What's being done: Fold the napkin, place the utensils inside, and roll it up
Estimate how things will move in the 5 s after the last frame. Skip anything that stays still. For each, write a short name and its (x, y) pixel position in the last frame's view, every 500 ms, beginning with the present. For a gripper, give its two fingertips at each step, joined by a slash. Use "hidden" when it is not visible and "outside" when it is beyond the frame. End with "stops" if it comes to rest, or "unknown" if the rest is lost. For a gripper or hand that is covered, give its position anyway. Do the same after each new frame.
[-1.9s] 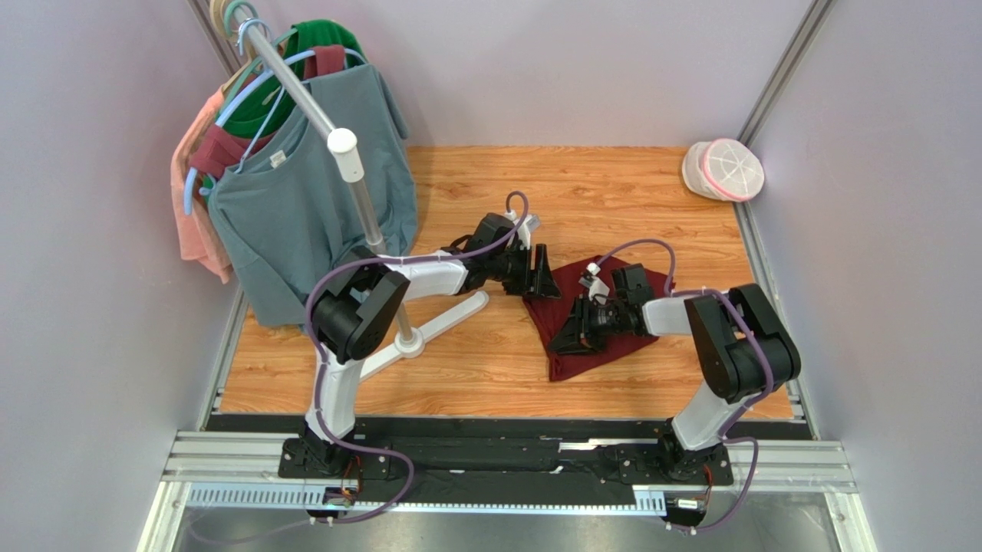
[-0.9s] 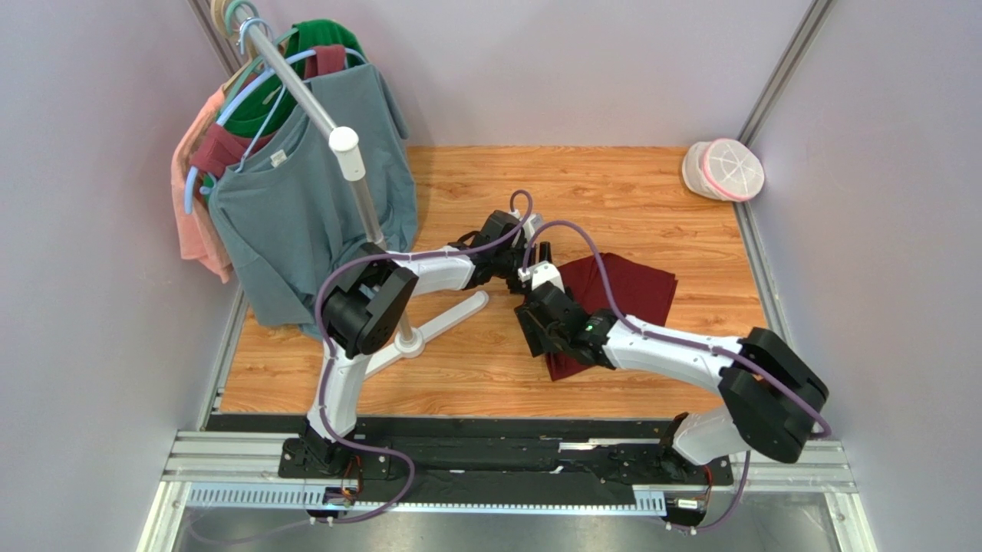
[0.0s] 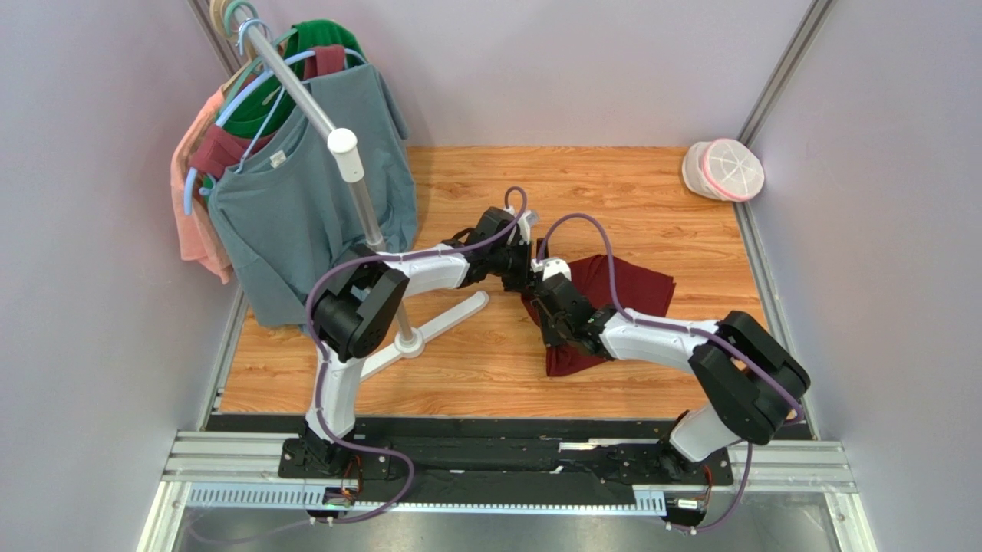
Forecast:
dark red napkin: (594, 310) (592, 319) (594, 323) (594, 324) (593, 326) (590, 330) (587, 333) stops
robot's left gripper: (538, 290)/(559, 288) (534, 265)/(556, 266) (518, 288)/(540, 288) (526, 295)/(543, 295) (541, 294)/(542, 294) (535, 298)/(535, 298) (532, 301)/(532, 301) stops
robot's right gripper: (546, 330)/(546, 330) (542, 340)/(542, 340) (546, 339)/(546, 339) (545, 339)/(545, 339) (544, 338)/(544, 338) (549, 319)/(564, 320) (510, 356)/(529, 346) (518, 378)/(537, 368) (536, 375)/(546, 369) (549, 382)/(549, 382) (548, 379)/(559, 374)

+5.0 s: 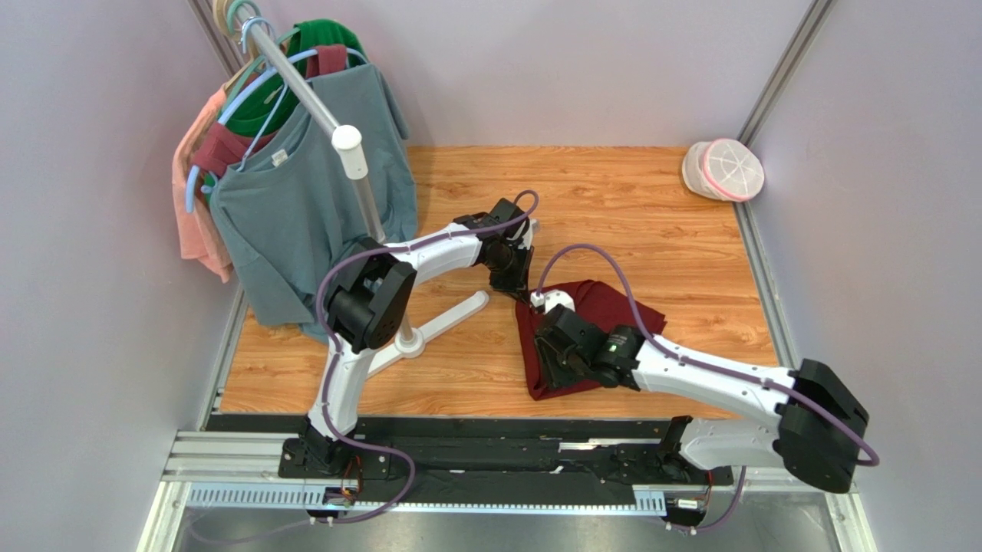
robot's left gripper: (525, 301)/(525, 301) (526, 301)/(526, 301) (527, 301)/(527, 301) (527, 301)/(527, 301) (527, 301)/(527, 301) (516, 299)/(533, 301) (516, 284)/(541, 287) (507, 299)/(532, 302) (510, 302)/(528, 304) stops
robot's right gripper: (546, 376)/(559, 371) (509, 359)/(529, 348) (510, 353)/(529, 342) (517, 351)/(535, 340) (520, 347)/(537, 339) (534, 342)/(535, 342) (530, 339)/(530, 339) (531, 339)/(531, 339) (530, 341)/(530, 341) (534, 342)/(534, 342) (542, 363)/(560, 360)

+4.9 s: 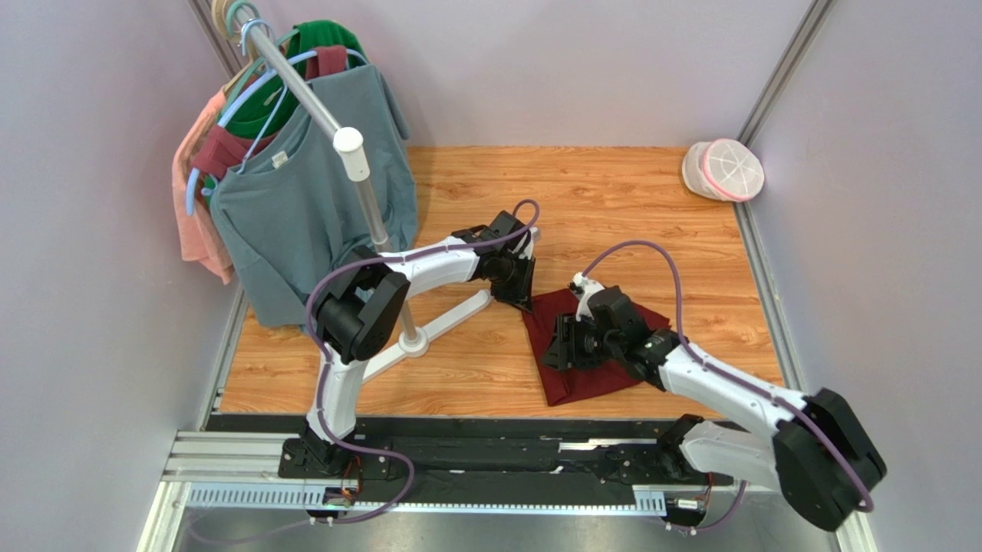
robot's right gripper: (541, 362)/(559, 359) (539, 386)/(559, 378) (553, 396)/(559, 394) (549, 398)/(566, 393) (521, 359)/(544, 348) (524, 353)/(544, 342) (533, 351)/(546, 346) (538, 347)/(541, 346) stops

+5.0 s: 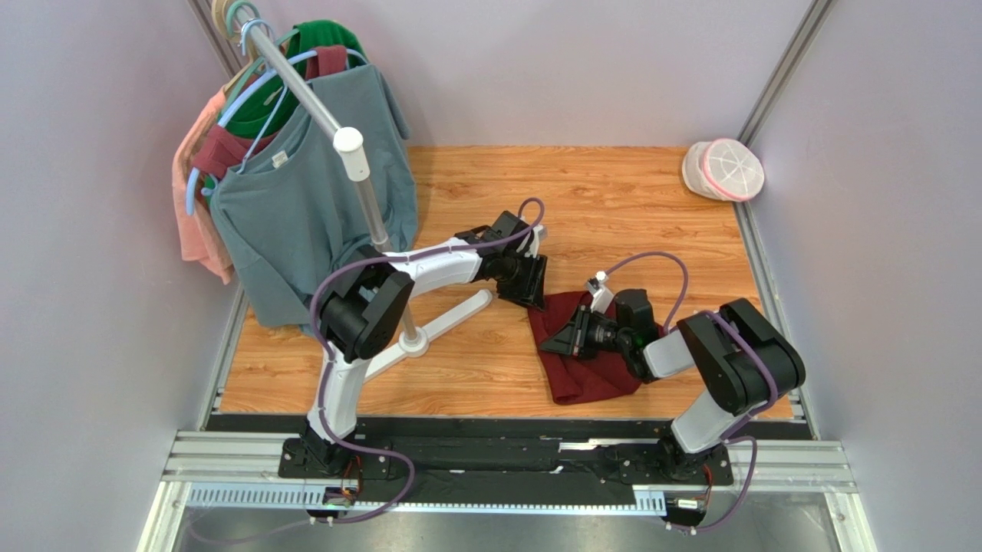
robot's left gripper: (529, 306)/(544, 308) (537, 308)/(538, 308) (532, 311)/(534, 312) (532, 311)/(534, 312) (532, 311)/(533, 312) (532, 311)/(533, 312) (518, 302)/(541, 309) (514, 290)/(540, 295) (516, 321)/(541, 322) (529, 329)/(542, 329) (539, 327)/(543, 327)
robot's right gripper: (541, 345)/(542, 345) (540, 346)/(547, 348) (542, 346)/(560, 343) (525, 393)/(546, 385) (524, 393)/(545, 386) (525, 393)/(547, 387) (528, 380)/(529, 380) (529, 376)/(531, 376) (536, 372)/(537, 372) (536, 372)/(538, 372) (540, 368)/(546, 368)

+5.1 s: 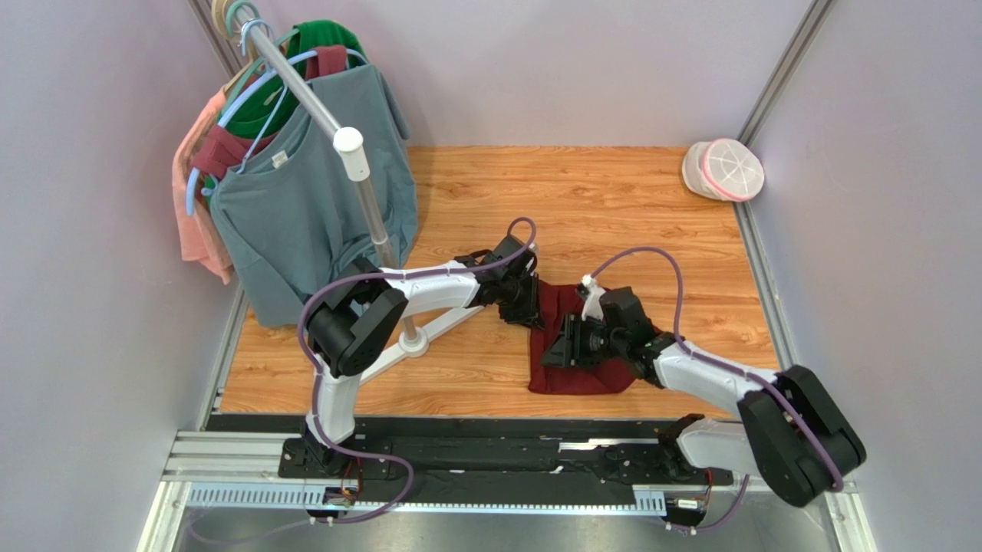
robot's left gripper: (538, 327)/(542, 326) (536, 325)/(539, 325) (536, 324)/(539, 324) (534, 325)/(537, 324) (527, 329)/(530, 328) (528, 329)/(531, 329) (524, 324)/(526, 323) (511, 315)/(542, 307) (508, 310)/(539, 311) (512, 308)/(542, 313) (518, 307)/(546, 310)
robot's right gripper: (540, 359)/(552, 360) (531, 349)/(552, 343) (531, 352)/(552, 347) (522, 341)/(543, 337) (519, 346)/(538, 342) (517, 350)/(536, 344) (523, 341)/(528, 340) (530, 343)/(531, 343) (541, 346)/(541, 346) stops

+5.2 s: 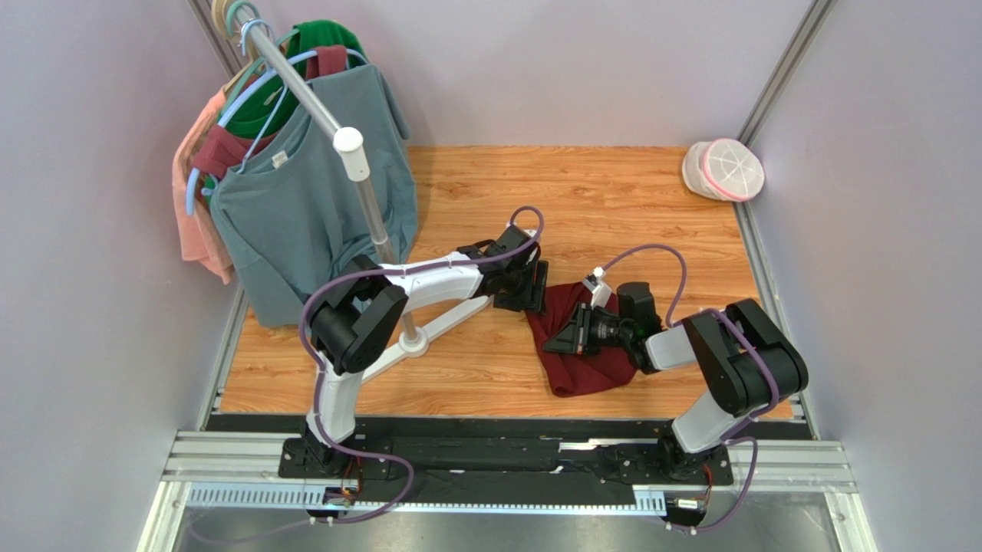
dark red napkin: (591, 337) (594, 343) (585, 353) (579, 360) (579, 363) (577, 361) (580, 363) (586, 363) stops
robot's left gripper: (521, 310)/(544, 312) (541, 310)/(541, 310) (529, 322)/(529, 322) (530, 325)/(530, 325) (529, 324)/(529, 324) (513, 318)/(538, 319) (506, 307)/(533, 308) (518, 312)/(542, 312) (524, 319)/(538, 318) (531, 318)/(546, 317) (532, 317)/(551, 313)
robot's right gripper: (544, 344)/(544, 344) (544, 346)/(545, 346) (525, 321)/(541, 315) (518, 351)/(538, 343) (523, 352)/(535, 348) (528, 345)/(528, 345) (531, 349)/(531, 349) (540, 348)/(541, 348) stops

